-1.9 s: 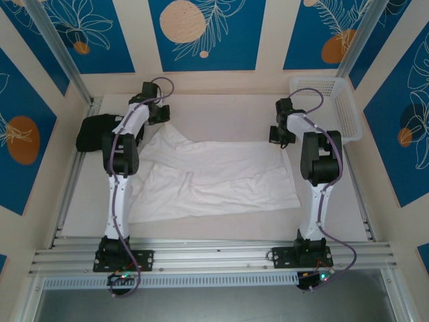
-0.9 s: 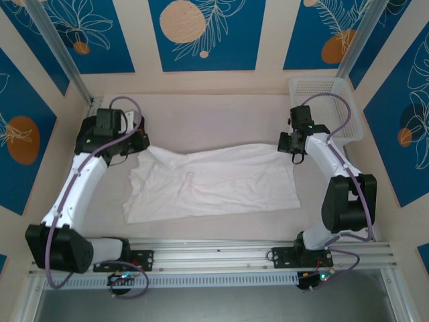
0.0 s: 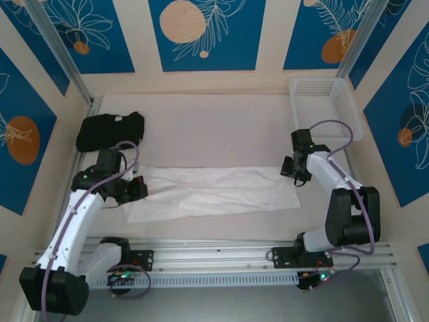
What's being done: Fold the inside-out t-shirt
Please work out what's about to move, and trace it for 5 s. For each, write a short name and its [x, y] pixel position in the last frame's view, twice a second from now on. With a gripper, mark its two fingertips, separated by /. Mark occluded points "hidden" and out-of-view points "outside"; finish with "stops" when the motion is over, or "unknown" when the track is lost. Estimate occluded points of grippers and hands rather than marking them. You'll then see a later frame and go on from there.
robot's left gripper: [146, 193]/[146, 193] [149, 192]/[149, 192] [149, 191]/[149, 191] [150, 188]/[150, 188] [148, 190]/[148, 190] [145, 194]/[153, 191] [147, 189]/[157, 184] [141, 183]/[152, 178] [136, 182]/[147, 176] [135, 176]/[146, 169] [136, 176]/[147, 169]
robot's right gripper: [286, 173]/[296, 175] [194, 193]/[208, 180] [159, 205]/[171, 186] [166, 189]/[177, 177] [182, 188]/[184, 186] [194, 206]/[197, 200] [198, 205]/[203, 197] [193, 194]/[201, 190] [163, 223]/[167, 214] [160, 229]/[162, 222] [165, 214]/[165, 214]

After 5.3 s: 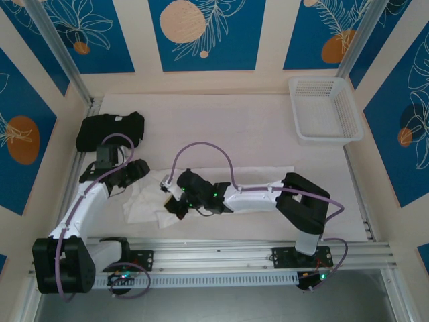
white t-shirt: [208, 193] [208, 193] [208, 193] [208, 192] [208, 192] [208, 192] [208, 192] [210, 192] [214, 191] [190, 185] [165, 180]
robot's left gripper: [135, 176]/[146, 169] [136, 176]/[147, 169] [136, 175]/[147, 168] [136, 175]/[147, 168] [134, 173]/[145, 166] [127, 187]/[145, 175] [136, 191]/[152, 180] [154, 190]/[162, 186] [162, 184]/[163, 184] [151, 177]/[152, 177] [100, 153]/[101, 153]
robot's right gripper: [165, 205]/[165, 205] [155, 231]/[159, 222] [161, 223]/[161, 223] [163, 205]/[163, 205] [180, 192]/[184, 190] [183, 191]/[189, 188] [190, 189]/[195, 187] [190, 189]/[195, 187] [189, 189]/[195, 187] [200, 178]/[205, 176] [219, 169]/[225, 168]

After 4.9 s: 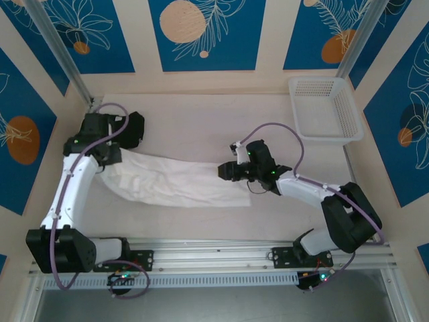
white t-shirt: [170, 180] [143, 178] [162, 178] [160, 179] [164, 181] [172, 184] stops
robot's left gripper: [108, 158]/[109, 158] [119, 152]/[120, 152] [202, 166]/[215, 172] [154, 174]/[170, 172] [183, 185]/[183, 185] [184, 187]/[195, 189] [163, 180]/[176, 177] [159, 183]/[172, 180] [157, 181]/[170, 178] stops
robot's right gripper: [217, 170]/[223, 169] [227, 168]/[233, 168] [246, 166]/[254, 166] [225, 177]/[232, 176] [224, 176]/[232, 175] [217, 178]/[225, 177] [195, 183]/[201, 182] [216, 184]/[216, 184] [206, 181]/[214, 179] [202, 180]/[203, 180] [216, 185]/[221, 185]

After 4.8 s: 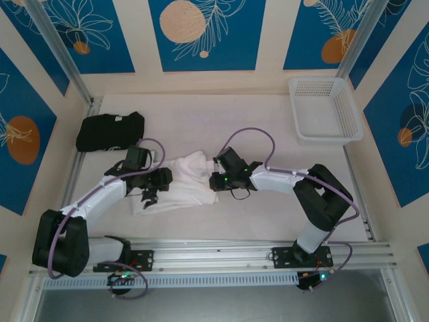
white t-shirt: [174, 184] [175, 184] [175, 184] [177, 184] [178, 183] [182, 183] [187, 183] [191, 183] [192, 182] [192, 181] [195, 154]
robot's left gripper: [156, 180]/[169, 177] [153, 177]/[168, 174] [152, 176]/[167, 173] [152, 183]/[167, 179] [150, 179]/[166, 176] [148, 173]/[162, 167] [175, 203]/[188, 201] [160, 161]/[174, 155] [169, 152]/[181, 148] [177, 153]/[181, 151] [180, 142]/[180, 142]
robot's right gripper: [212, 184]/[214, 183] [212, 174]/[221, 174] [203, 155]/[207, 155] [215, 156]/[215, 156] [220, 164]/[227, 163] [206, 205]/[213, 203] [211, 151]/[217, 151] [216, 141]/[230, 142] [211, 150]/[225, 152] [208, 154]/[213, 155] [214, 143]/[215, 143]

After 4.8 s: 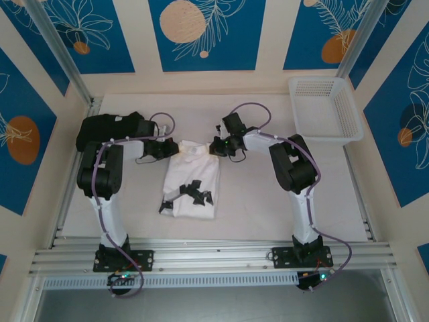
white t-shirt: [192, 180] [200, 114] [202, 136] [203, 169] [204, 159] [205, 152] [205, 153] [205, 153] [206, 153] [193, 150] [149, 123]
robot's left gripper: [180, 151]/[180, 151] [180, 96]/[180, 96] [179, 123]/[179, 123] [184, 162]/[184, 162] [185, 148]/[186, 148] [177, 144]/[183, 141] [175, 155]/[187, 150] [182, 154]/[192, 150] [193, 153]/[193, 153] [179, 140]/[180, 140] [145, 110]/[146, 110]
robot's right gripper: [211, 152]/[211, 152] [219, 98]/[219, 98] [217, 117]/[217, 117] [221, 171]/[221, 171] [223, 150]/[225, 150] [221, 143]/[229, 145] [223, 141]/[232, 143] [217, 151]/[226, 152] [217, 151]/[226, 153] [229, 145]/[240, 146] [229, 150]/[239, 151]

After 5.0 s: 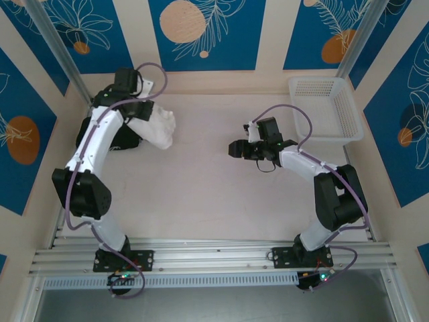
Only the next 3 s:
white t-shirt: [149, 123] [125, 129] [110, 132] stops
robot's left gripper: [145, 109]/[145, 109] [109, 109]/[110, 109] [77, 126]/[95, 126] [86, 125]/[106, 114] [119, 160]/[141, 154] [122, 160]/[145, 159] [123, 154]/[146, 153]
robot's right gripper: [229, 150]/[239, 151] [229, 150]/[239, 151] [230, 153]/[240, 154] [241, 143]/[265, 139] [273, 159]/[297, 158] [273, 153]/[296, 154] [274, 151]/[295, 151]

